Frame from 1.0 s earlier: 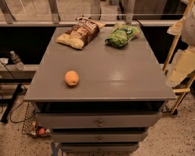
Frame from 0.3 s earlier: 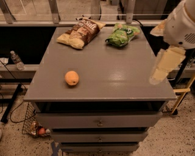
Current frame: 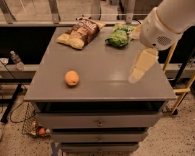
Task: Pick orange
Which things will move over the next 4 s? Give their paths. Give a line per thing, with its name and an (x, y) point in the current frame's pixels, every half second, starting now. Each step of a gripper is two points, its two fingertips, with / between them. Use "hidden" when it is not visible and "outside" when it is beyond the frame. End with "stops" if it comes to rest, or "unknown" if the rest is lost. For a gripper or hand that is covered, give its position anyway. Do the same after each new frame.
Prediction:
orange: (72, 78) (72, 78) (72, 78) (72, 78) (72, 78) (72, 78) (72, 78) (75, 75) (80, 65)
robot gripper: (132, 81)/(130, 36) (109, 87)/(106, 45) (94, 90)/(90, 52) (83, 93)/(78, 58) (78, 93)/(73, 63) (74, 91)/(71, 67) (71, 89)/(68, 72) (74, 83)/(71, 71) (79, 73)/(76, 61)

